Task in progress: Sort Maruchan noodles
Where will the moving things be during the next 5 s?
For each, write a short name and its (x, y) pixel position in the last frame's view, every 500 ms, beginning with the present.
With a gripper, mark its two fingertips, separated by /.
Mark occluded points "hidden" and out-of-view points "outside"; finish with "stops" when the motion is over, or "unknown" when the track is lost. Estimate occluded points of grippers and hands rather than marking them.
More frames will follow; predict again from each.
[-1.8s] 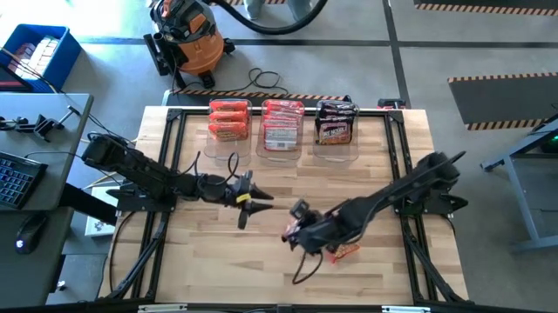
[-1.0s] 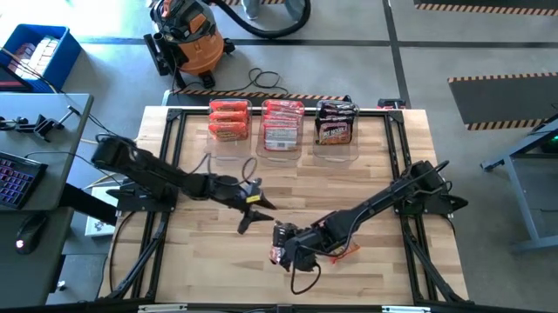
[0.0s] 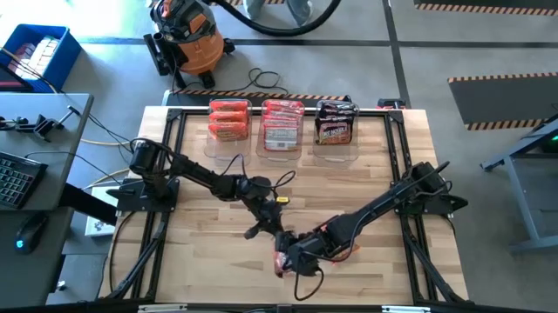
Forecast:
black noodle packet: (287, 256) (292, 245) (296, 236) (298, 235) (299, 235) (298, 235) (300, 229) (308, 192) (319, 157) (338, 136) (339, 136)
robot's left gripper: (285, 240)/(284, 241) (286, 232)/(286, 232) (292, 223)/(292, 223) (293, 224)/(293, 224) (295, 221)/(295, 221) (295, 219)/(295, 219) (295, 219)/(295, 220) (276, 204)/(276, 206) (270, 197)/(270, 199) stops
robot's right gripper: (289, 248)/(284, 247) (297, 233)/(290, 227) (320, 213)/(322, 201) (315, 228)/(318, 219) (307, 236)/(310, 227) (291, 240)/(296, 231) (293, 236)/(294, 233) (299, 228)/(300, 224) (325, 161)/(325, 156) (337, 138)/(337, 133) (339, 139)/(339, 135)

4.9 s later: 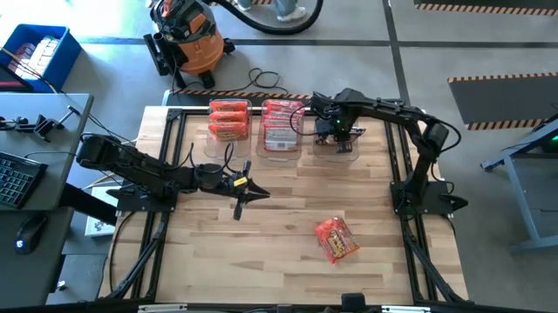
orange noodle packet: (337, 240) (337, 240) (337, 240) (337, 240) (337, 240) (337, 240) (337, 240) (333, 240) (319, 238) (314, 237) (312, 237)
robot's left gripper: (270, 195)/(270, 197) (271, 193)/(270, 194) (271, 193)/(270, 194) (271, 192)/(270, 194) (271, 193)/(270, 194) (270, 193)/(270, 195) (270, 202)/(270, 204) (293, 226)/(293, 228) (289, 236)/(289, 241) (286, 237)/(286, 244) (284, 227)/(284, 237)
robot's right gripper: (340, 139)/(340, 135) (337, 144)/(337, 140) (333, 140)/(333, 135) (332, 140)/(333, 130) (328, 134)/(328, 124) (326, 140)/(326, 132) (352, 202)/(352, 201) (356, 240)/(356, 240) (339, 249)/(339, 249) (321, 252)/(321, 252) (313, 253)/(313, 253)

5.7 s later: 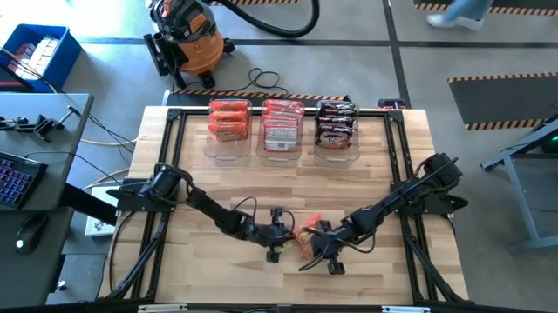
orange noodle packet: (310, 237) (308, 237) (304, 237) (301, 238) (299, 239) (298, 240) (297, 241) (296, 242) (286, 245) (280, 247) (279, 245)
robot's left gripper: (295, 234)/(295, 237) (290, 229)/(290, 229) (287, 229)/(287, 229) (287, 227)/(287, 227) (286, 225)/(286, 225) (286, 224)/(286, 224) (285, 223)/(286, 228) (278, 220)/(280, 227) (280, 225)/(280, 234) (278, 227)/(278, 241) (281, 234)/(281, 248)
robot's right gripper: (314, 256)/(314, 256) (325, 241)/(325, 241) (326, 227)/(325, 219) (318, 240)/(314, 230) (308, 249)/(305, 238) (307, 248)/(305, 236) (305, 249)/(303, 240) (305, 248)/(303, 242) (293, 248)/(292, 242) (288, 252)/(286, 246) (286, 250)/(284, 243)

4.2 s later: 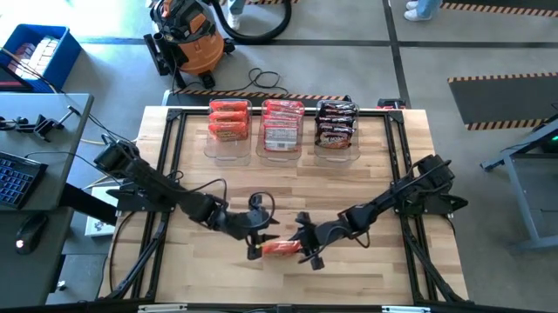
orange noodle packet: (281, 248) (279, 246) (278, 245) (277, 243) (277, 243) (271, 236) (252, 208) (232, 171) (224, 147) (227, 136) (228, 136)
robot's left gripper: (280, 224)/(280, 236) (279, 231)/(279, 246) (283, 237)/(283, 251) (280, 238)/(279, 252) (279, 240)/(278, 253) (275, 242)/(273, 247) (251, 203)/(250, 209) (231, 161)/(230, 167) (224, 143)/(224, 148) (227, 136)/(227, 141) (229, 134)/(229, 138)
robot's right gripper: (289, 251)/(288, 245) (286, 252)/(285, 245) (286, 249)/(284, 243) (285, 248)/(283, 241) (284, 248)/(283, 241) (285, 250)/(282, 240) (305, 235)/(304, 226) stops

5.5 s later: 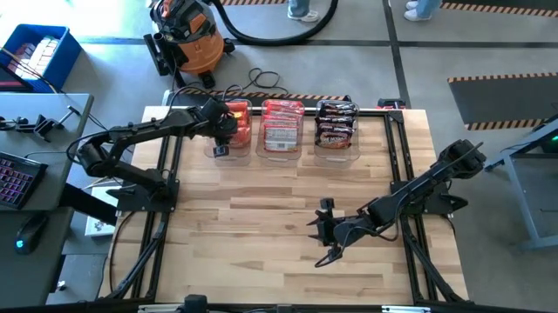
robot's left gripper: (231, 130)/(232, 137) (230, 125)/(231, 133) (225, 119)/(228, 125) (233, 135)/(233, 135) (243, 167)/(243, 167) (236, 166)/(236, 166) (230, 169)/(230, 169) (219, 162)/(219, 162) (219, 162)/(219, 162) (219, 159)/(219, 159) (224, 163)/(224, 163)
robot's right gripper: (309, 235)/(307, 226) (309, 235)/(307, 227) (309, 238)/(307, 230) (304, 219)/(304, 218) (322, 209)/(322, 209) (343, 195)/(343, 195) (357, 185)/(357, 185) (356, 176)/(356, 176) (353, 166)/(353, 166) (354, 160)/(354, 160) (358, 148)/(358, 148)

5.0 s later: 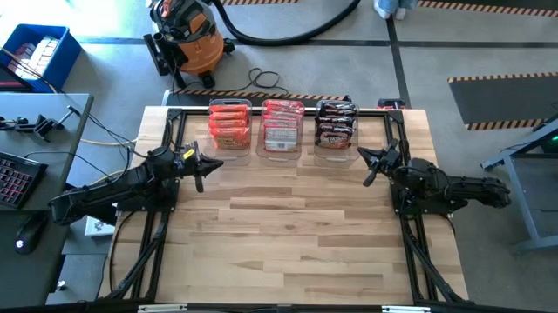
robot's left gripper: (224, 163)/(224, 163) (222, 153)/(222, 153) (214, 145)/(214, 145) (219, 152)/(219, 152) stops

